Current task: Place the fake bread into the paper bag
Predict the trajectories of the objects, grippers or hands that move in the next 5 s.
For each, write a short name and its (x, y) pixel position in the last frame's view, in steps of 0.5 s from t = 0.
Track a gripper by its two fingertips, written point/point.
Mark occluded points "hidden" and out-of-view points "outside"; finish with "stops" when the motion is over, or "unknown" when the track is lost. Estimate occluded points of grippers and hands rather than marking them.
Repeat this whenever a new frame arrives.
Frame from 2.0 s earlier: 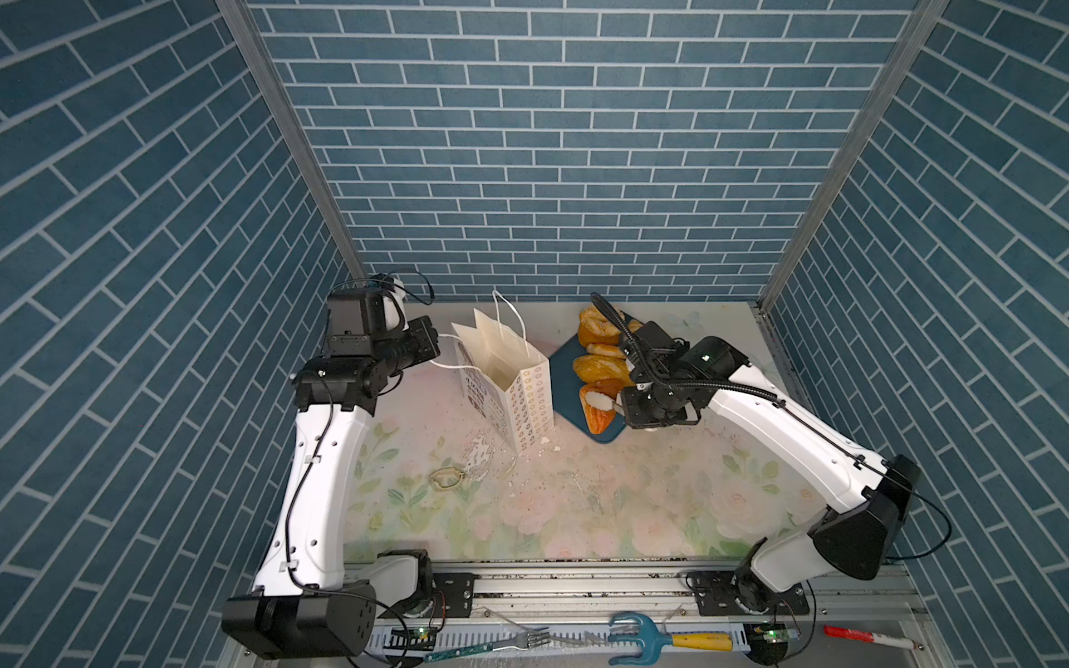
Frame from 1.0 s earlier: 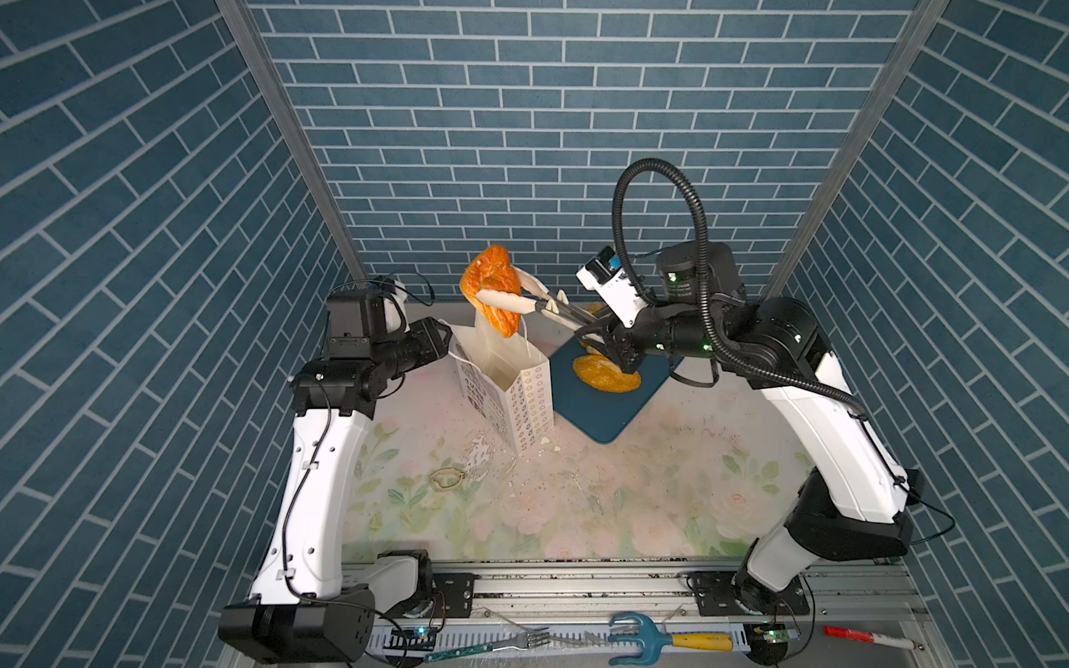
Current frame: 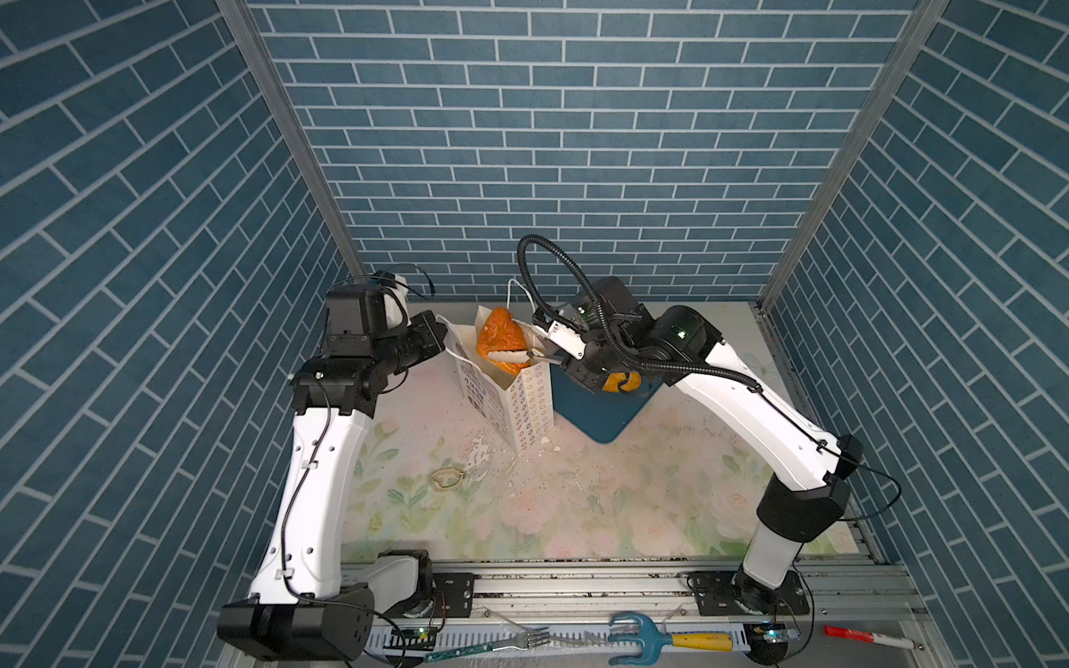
white paper bag: (504, 379) (503, 370) (502, 360) (500, 364) (496, 364) (493, 366) (483, 371) stops
orange triangular pastry: (503, 339) (508, 372) (513, 363) (511, 366) (510, 369) (502, 372) (486, 379) stops
robot's left gripper: (445, 328)/(445, 328) (446, 312)/(446, 312) (449, 308)/(449, 308) (451, 302)/(451, 302) (442, 304)/(442, 304) (434, 305)/(434, 305) (431, 305)/(431, 305) (432, 315)/(432, 315) stops
robot's right gripper: (563, 367)/(573, 351) (555, 337)/(570, 317) (563, 337)/(577, 319) (550, 356)/(560, 342) (546, 345)/(557, 332) (610, 319)/(624, 306) (656, 375)/(672, 367) (651, 373)/(664, 364) (638, 365)/(650, 356) (639, 368)/(647, 361) (638, 371)/(645, 365)

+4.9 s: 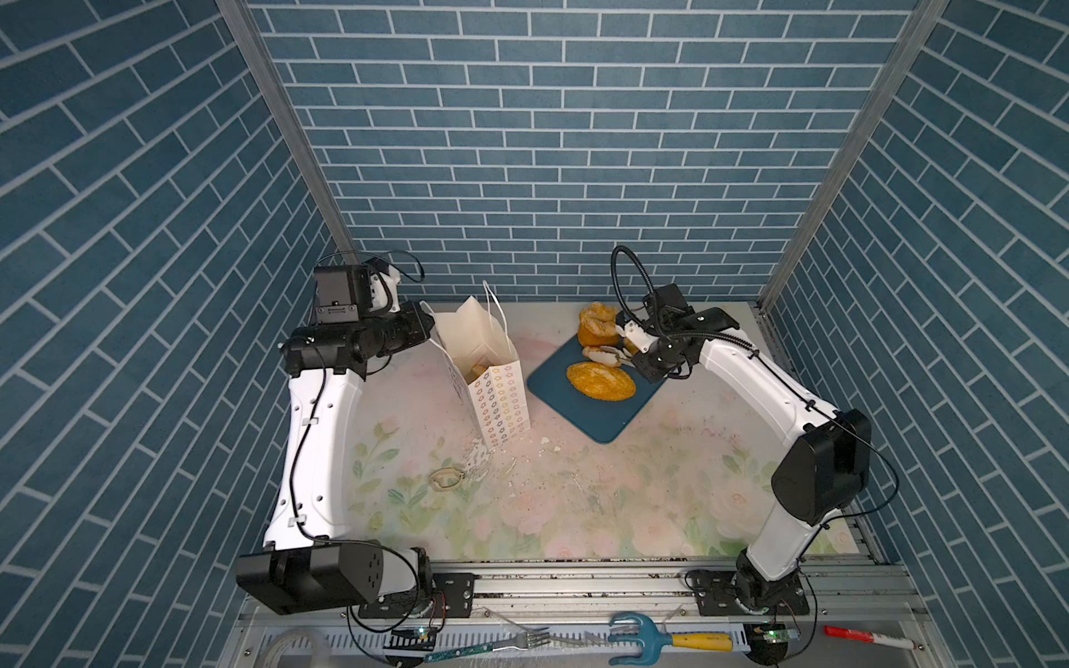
golden ring-shaped bread: (603, 354) (601, 347) (590, 297) (520, 253) (471, 318) (477, 363) (479, 377) stops
robot's right gripper: (638, 371)/(645, 364) (644, 367)/(651, 361) (640, 329)/(648, 324) (601, 301)/(609, 292) (547, 359)/(554, 352) (532, 365)/(544, 355) (544, 357)/(555, 345) (624, 360)/(637, 349) (641, 396)/(654, 387) stops

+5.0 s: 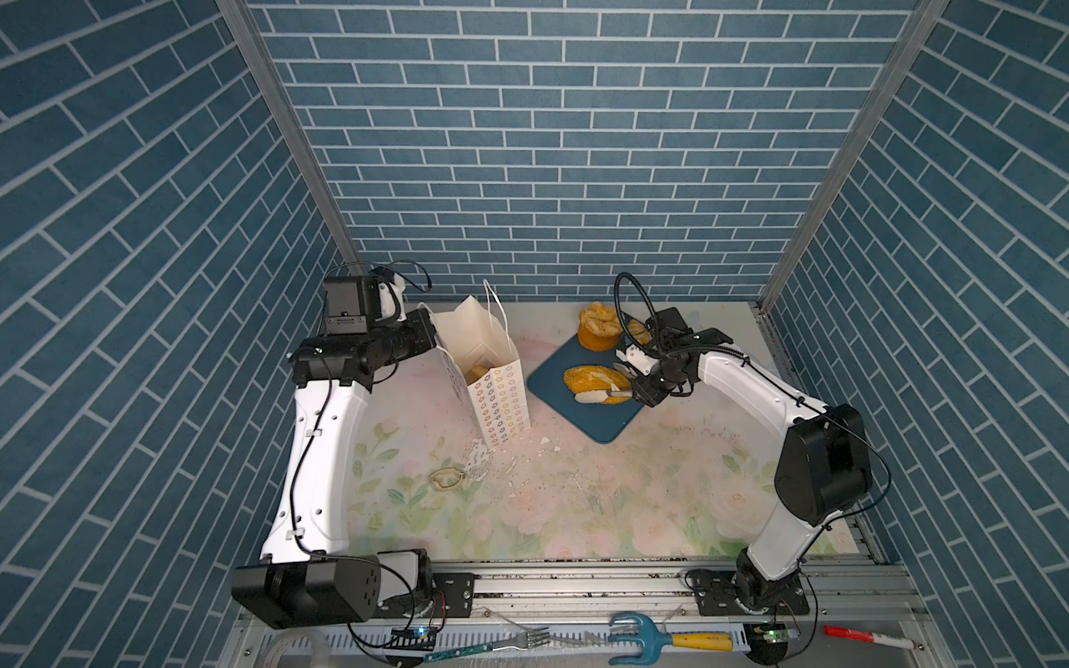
oval golden loaf: (598, 384) (596, 381) (586, 311) (527, 257) (479, 284) (462, 294) (475, 274) (465, 287) (454, 301) stops
robot's left gripper: (435, 329)/(435, 329) (435, 329)/(435, 329) (436, 331)/(436, 331) (437, 332)/(437, 332) (434, 337)/(434, 337) (433, 337)/(433, 337) (423, 338)/(439, 331) (403, 327)/(424, 314) (418, 324)/(421, 322) stops
robot's right gripper: (636, 398)/(649, 385) (635, 396)/(646, 386) (639, 356)/(653, 349) (586, 309)/(600, 300) (531, 332)/(545, 326) (516, 339)/(531, 335) (533, 328)/(548, 323) (519, 335)/(534, 332) (511, 343)/(525, 340) (501, 356)/(516, 350) (513, 346)/(528, 339)

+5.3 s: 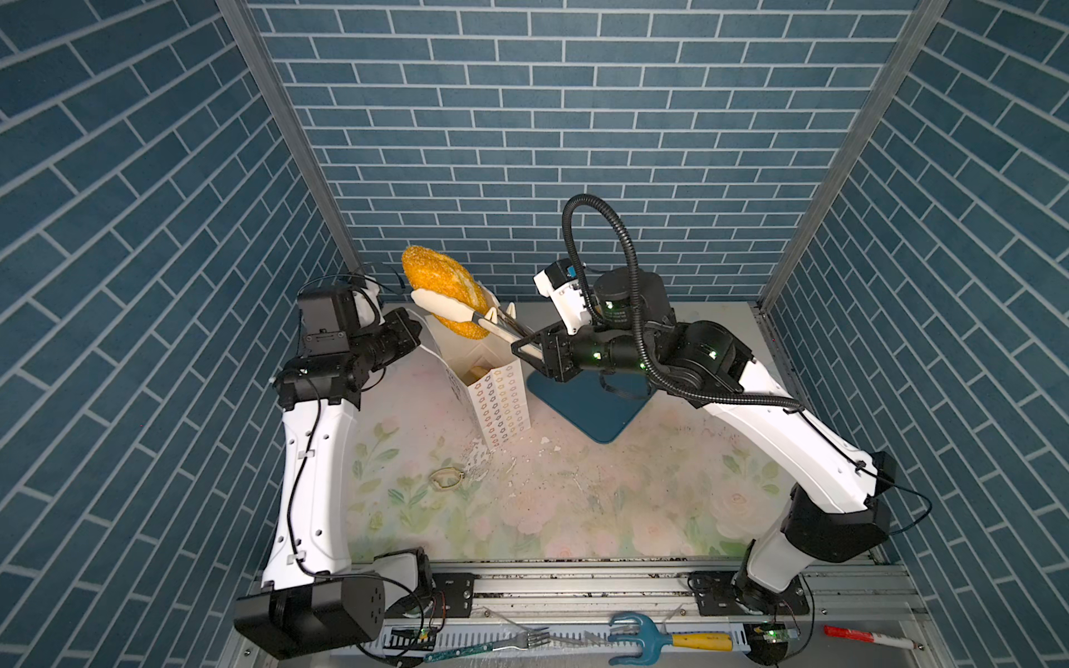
oval golden loaf: (446, 291) (464, 324) (471, 324) (479, 353) (479, 376) stops
robot's right gripper: (514, 348)/(528, 341) (519, 367)/(533, 360) (514, 363)/(529, 357) (515, 366)/(535, 356) (517, 346)/(535, 333) (606, 300)/(626, 290) (676, 336)/(695, 335) (663, 347)/(681, 344) (655, 347)/(669, 343) (653, 362)/(665, 358) (653, 367)/(666, 362)

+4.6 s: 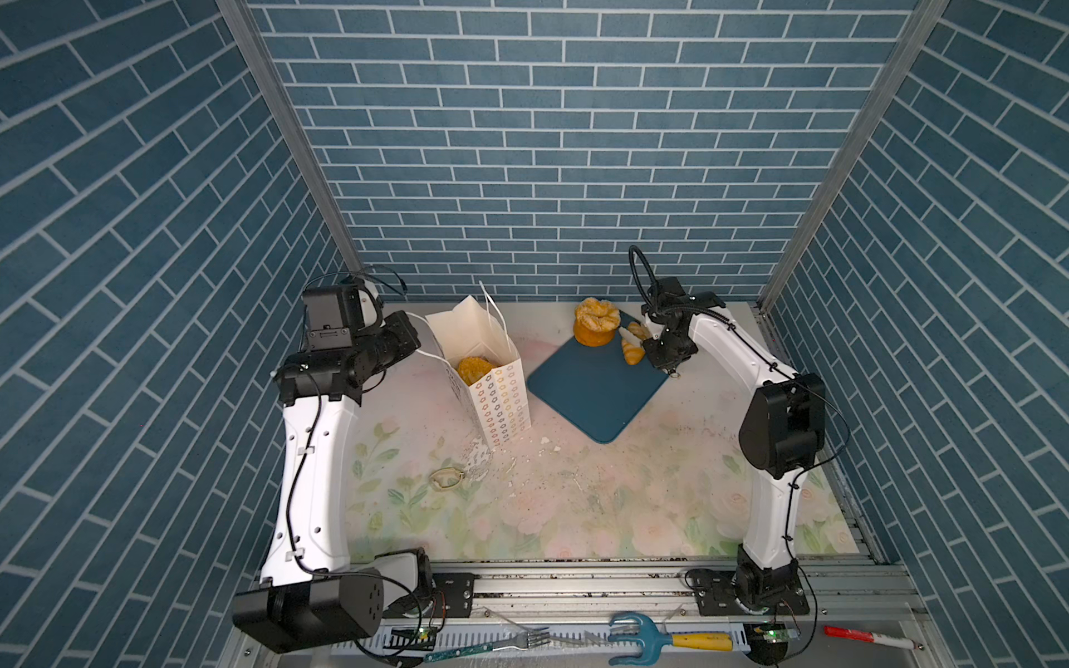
striped croissant: (633, 344) (626, 357) (626, 359) (628, 345) (631, 331) (574, 291) (509, 274) (493, 316) (487, 354) (491, 367) (491, 367)
robot's right gripper: (655, 365)/(666, 361) (653, 368)/(667, 362) (638, 362)/(654, 359) (638, 371)/(650, 368) (647, 370)/(659, 367) (651, 324)/(664, 319) (547, 337)/(556, 325) (535, 362)/(544, 351) (535, 371)/(548, 355) (537, 359)/(553, 340) (605, 315)/(625, 300)

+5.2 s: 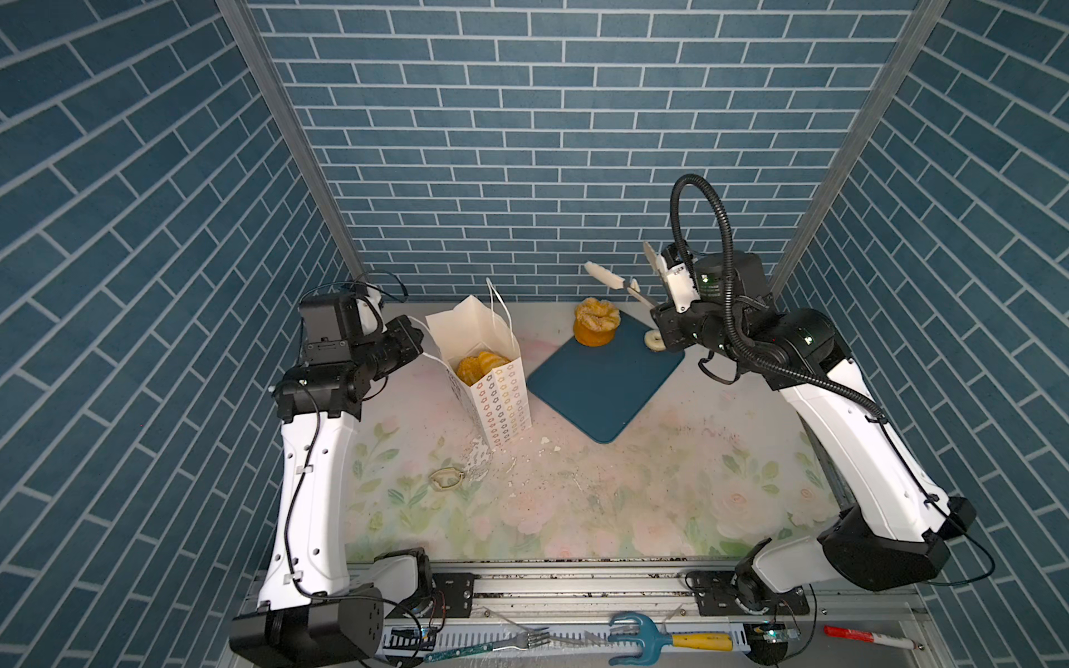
small white donut: (656, 341) (656, 341) (656, 341) (656, 339) (653, 339) (645, 347) (638, 338) (635, 317) (633, 297) (583, 311) (533, 325)
robot's right gripper: (651, 313)/(673, 304) (703, 353)/(725, 352) (678, 369)/(697, 369) (674, 359)/(692, 360) (666, 345)/(681, 345) (661, 366)/(673, 365) (654, 372)/(669, 370) (654, 365)/(665, 363) (667, 331)/(678, 329) (611, 301)/(620, 294) (545, 351)/(554, 342)

